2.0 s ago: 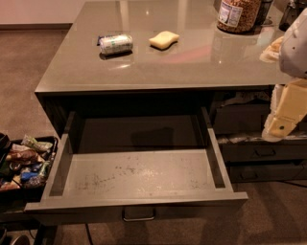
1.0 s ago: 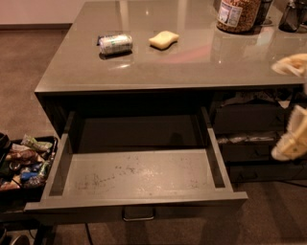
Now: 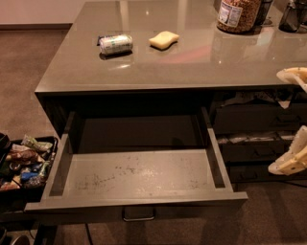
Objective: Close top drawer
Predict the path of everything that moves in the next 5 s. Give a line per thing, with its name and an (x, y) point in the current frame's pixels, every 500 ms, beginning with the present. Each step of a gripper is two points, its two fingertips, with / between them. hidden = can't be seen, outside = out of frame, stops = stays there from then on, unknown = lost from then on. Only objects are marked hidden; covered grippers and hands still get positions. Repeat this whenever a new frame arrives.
robot gripper: (278, 75)/(270, 169) (269, 80)/(266, 176) (256, 96)/(264, 194) (251, 101)/(254, 197) (246, 106)/(243, 201) (238, 123)/(240, 217) (230, 140)/(237, 234) (229, 146)/(233, 238) (227, 157)/(227, 243) (225, 172)/(225, 243) (222, 178)/(220, 243)

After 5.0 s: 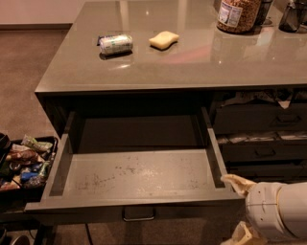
robot gripper: (222, 178)/(220, 243) (219, 194)/(218, 226) (218, 206)/(218, 212) (213, 212)/(212, 217) (204, 215)/(203, 221) (204, 216)/(203, 221) (204, 218)/(203, 223) (203, 215)/(202, 221) (201, 211)/(200, 216) (197, 209)/(196, 214) (195, 211)/(194, 215)

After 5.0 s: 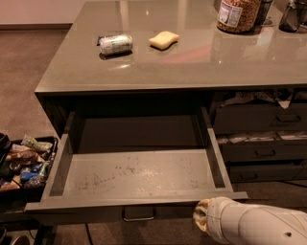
grey drawer with metal handle: (138, 164) (138, 161) (138, 155) (138, 155) (138, 153) (138, 149) (138, 145) (138, 141) (138, 137) (138, 134) (138, 134)
robot gripper: (195, 211)/(194, 215) (192, 206)/(191, 210) (186, 193)/(185, 198) (185, 196)/(184, 200) (183, 192)/(182, 197) (182, 184)/(181, 189) (179, 176)/(178, 180) (174, 170)/(173, 174) (169, 161)/(168, 165) (165, 155)/(164, 159) (169, 156)/(168, 160)

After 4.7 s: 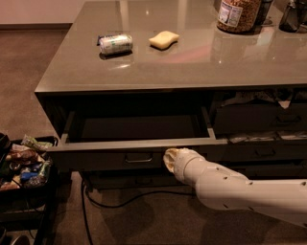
grey drawer with metal handle: (138, 134) (138, 134) (138, 132) (138, 128) (138, 125) (138, 122) (138, 120) stops
robot gripper: (165, 155)/(164, 159) (171, 157)/(170, 161) (177, 152)/(176, 157) (181, 144)/(180, 149) (181, 135)/(180, 139) (176, 132)/(175, 136) (171, 129)/(171, 133) (168, 127)/(167, 131) (169, 128)/(168, 132) (172, 132)/(170, 136) (178, 139)/(177, 143)

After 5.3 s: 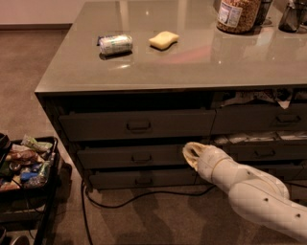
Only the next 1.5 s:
robot gripper: (185, 146)/(183, 150) (186, 147)/(184, 151) (188, 144)/(183, 153) (190, 139)/(181, 157)

